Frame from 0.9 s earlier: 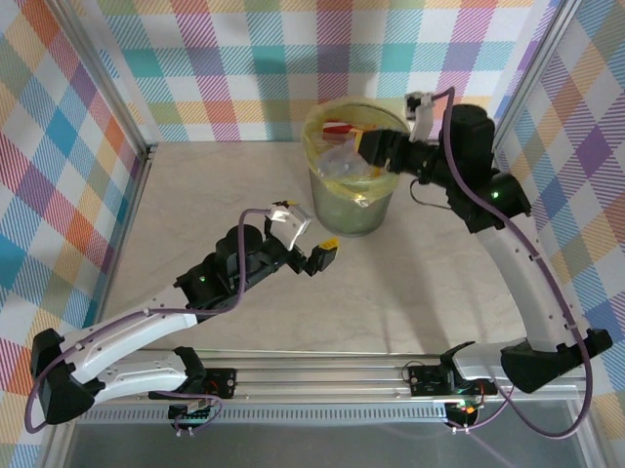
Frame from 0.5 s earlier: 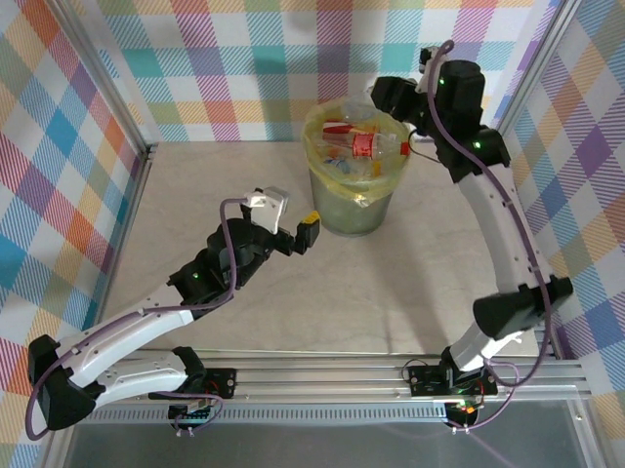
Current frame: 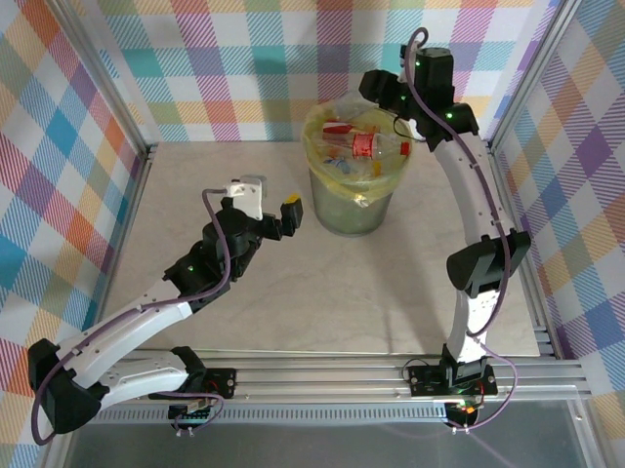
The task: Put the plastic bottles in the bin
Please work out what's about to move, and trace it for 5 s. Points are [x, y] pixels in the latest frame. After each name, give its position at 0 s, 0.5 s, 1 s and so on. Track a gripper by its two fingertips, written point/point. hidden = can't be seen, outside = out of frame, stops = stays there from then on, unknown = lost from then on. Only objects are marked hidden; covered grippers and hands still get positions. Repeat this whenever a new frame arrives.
clear plastic bottle with white cap: [356, 105] [353, 128] stops
robot's left gripper: [252, 189]/[292, 195] [250, 190]/[290, 193] [254, 191]/[293, 194] [254, 191]/[293, 194] [222, 193]/[262, 190] [188, 226]/[228, 217] [172, 244]/[209, 231] [176, 242]/[212, 232] [193, 237]/[227, 234] [200, 234]/[232, 232] [203, 233]/[234, 232]
robot's right gripper: [364, 82]/[379, 89] [355, 106]/[369, 115] [356, 108]/[376, 118] [369, 99]/[393, 108] [386, 132]/[421, 142] [422, 200]/[461, 211] [436, 227]/[474, 239] [432, 237]/[470, 244] [434, 228]/[472, 235] [432, 230]/[469, 234] [421, 230]/[456, 229]

